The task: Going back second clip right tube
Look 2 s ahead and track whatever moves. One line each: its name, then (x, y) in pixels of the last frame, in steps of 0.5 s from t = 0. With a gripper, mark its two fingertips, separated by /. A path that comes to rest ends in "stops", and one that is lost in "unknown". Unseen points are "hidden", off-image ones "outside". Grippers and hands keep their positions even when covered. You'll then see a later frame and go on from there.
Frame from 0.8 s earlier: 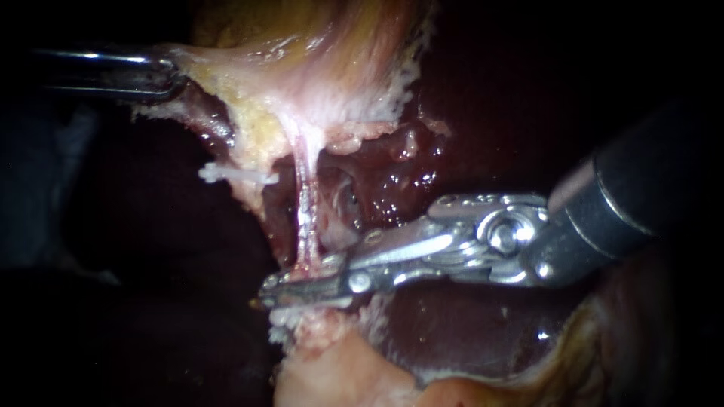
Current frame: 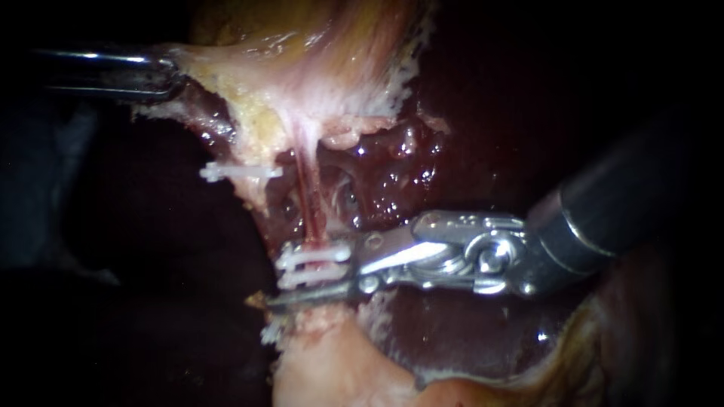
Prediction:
white surgical clip: (313, 256) (312, 257) (311, 258) (321, 259) (333, 258)
gallbladder with tubes: (296, 77) (296, 77) (296, 77) (309, 81) (326, 88)
left gripper: (190, 70)/(187, 87) (190, 70)/(187, 87) (190, 70)/(187, 87) (207, 83)/(203, 99) (242, 105)/(236, 121)
right gripper: (282, 250)/(267, 303) (350, 226)/(340, 288) (419, 202)/(413, 272) (429, 194)/(424, 267) (429, 196)/(424, 267)

